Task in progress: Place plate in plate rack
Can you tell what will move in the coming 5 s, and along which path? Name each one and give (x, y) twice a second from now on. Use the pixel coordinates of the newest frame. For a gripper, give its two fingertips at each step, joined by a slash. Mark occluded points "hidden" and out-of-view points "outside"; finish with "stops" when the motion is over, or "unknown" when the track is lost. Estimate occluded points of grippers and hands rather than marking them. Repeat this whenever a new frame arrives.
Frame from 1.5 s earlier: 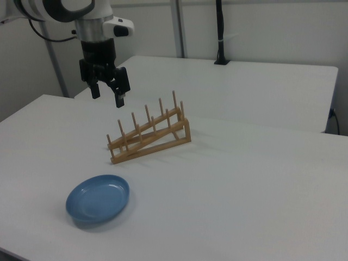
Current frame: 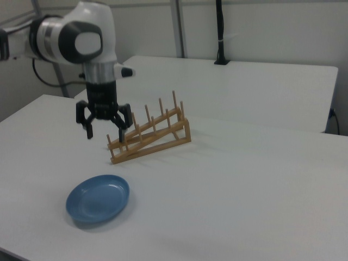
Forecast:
blue plate: (98, 199) (98, 199) (97, 194) (95, 187) (93, 180) (108, 146) (128, 103) (146, 80) (151, 83) (147, 92) (145, 102)
gripper: (121, 141)/(92, 138) (131, 173)/(104, 173) (135, 191)/(117, 191) (130, 196)/(124, 196) (127, 182)/(126, 182) (115, 125)/(113, 125) (141, 84)/(140, 84) (162, 73)/(161, 73) (156, 76)/(156, 76) (152, 87)/(151, 88) (153, 87)/(152, 88)

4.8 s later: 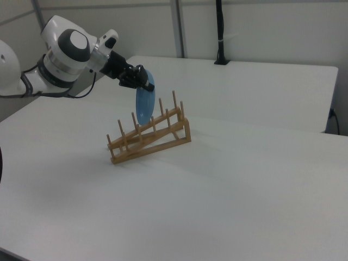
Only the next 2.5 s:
blue plate: (145, 97) (146, 108) (145, 112) stops
gripper: (153, 89)/(152, 89) (155, 85)/(149, 89) (155, 79)/(142, 86) (138, 84)/(121, 84) (124, 101)/(103, 95) unknown

